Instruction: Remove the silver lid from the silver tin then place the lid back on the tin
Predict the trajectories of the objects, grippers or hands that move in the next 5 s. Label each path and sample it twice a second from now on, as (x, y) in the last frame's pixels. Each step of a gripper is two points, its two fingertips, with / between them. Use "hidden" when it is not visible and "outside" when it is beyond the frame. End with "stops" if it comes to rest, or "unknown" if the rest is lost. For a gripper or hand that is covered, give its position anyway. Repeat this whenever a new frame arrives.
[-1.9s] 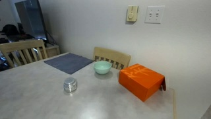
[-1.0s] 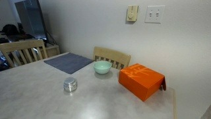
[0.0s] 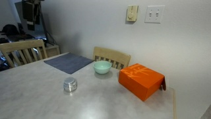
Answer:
gripper: (33, 30)/(38, 24) (37, 35)/(41, 31) (54, 56)/(54, 51) (56, 74)/(58, 66) (59, 81)/(60, 73) (59, 81)/(59, 74) (69, 80)/(68, 72) (71, 84)/(70, 76) (70, 85)/(70, 77) (71, 84)/(71, 77) (71, 84)/(71, 79)

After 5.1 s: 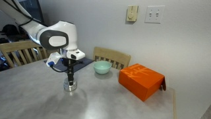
round silver lid: (70, 81) (69, 80) (66, 80) (58, 79) (53, 81) (52, 83) stops
gripper: (71, 84)/(71, 79) (71, 84)/(71, 79) (69, 81)/(69, 77) (64, 77)/(64, 73) (53, 86)/(52, 81) (54, 86)/(52, 82) (57, 85)/(54, 81) (59, 86)/(54, 81) (60, 85)/(55, 80) (60, 84)/(56, 79) (58, 82)/(54, 77)

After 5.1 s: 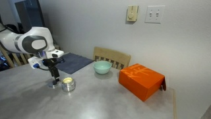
round silver lid: (53, 84) (53, 84) (53, 84) (53, 84) (53, 84) (53, 84) (53, 84) (53, 84) (53, 84) (52, 81) (51, 73)
gripper: (58, 81)/(54, 76) (53, 76)/(52, 71) (51, 77)/(51, 71) (51, 83)/(51, 76) (48, 90)/(48, 82) (52, 88)/(49, 82) (56, 86)/(52, 80) (55, 88)/(51, 81) (55, 87)/(53, 82) (53, 85)/(50, 81) (52, 75)/(49, 72)

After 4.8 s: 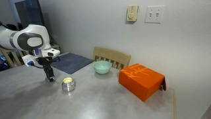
round silver lid: (50, 78) (52, 65) (55, 60) (57, 67) (57, 69) (59, 72) (62, 76) (65, 77) (68, 76) (68, 78) (68, 80)
gripper: (52, 80)/(49, 77) (53, 66)/(50, 63) (55, 61)/(54, 57) (58, 70)/(59, 64) (56, 73)/(56, 67) (59, 74)/(59, 67) (61, 80)/(62, 73) (64, 82)/(65, 75) (68, 80)/(68, 73) (66, 84)/(67, 77) (66, 84)/(67, 77)

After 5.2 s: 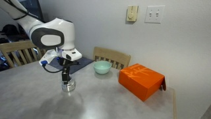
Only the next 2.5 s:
gripper: (66, 84)/(67, 77) (67, 84)/(69, 77) (67, 84)/(68, 78) (67, 84)/(68, 78) (65, 88)/(67, 79) (63, 81)/(65, 74)

